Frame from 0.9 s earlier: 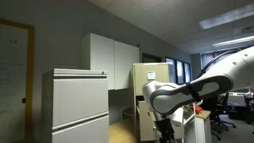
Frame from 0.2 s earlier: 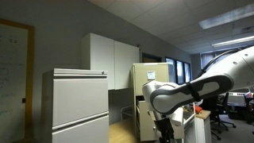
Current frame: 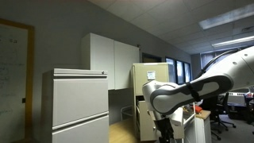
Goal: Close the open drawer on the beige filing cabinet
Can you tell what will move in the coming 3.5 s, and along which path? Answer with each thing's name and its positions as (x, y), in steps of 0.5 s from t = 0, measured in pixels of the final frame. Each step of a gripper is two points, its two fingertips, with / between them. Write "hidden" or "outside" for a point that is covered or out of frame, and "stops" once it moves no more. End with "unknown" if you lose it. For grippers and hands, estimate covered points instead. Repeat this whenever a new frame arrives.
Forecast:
beige filing cabinet drawer: (160, 118) (160, 118) (160, 118) (159, 117) (156, 114) (154, 111) stops
gripper: (174, 141)/outside (163, 127)/(161, 137) (151, 114)/(150, 116) (146, 111)/(146, 111) (147, 104)/(147, 104) (151, 100)/(151, 100) (150, 99)/(150, 99) (155, 101)/(155, 101)

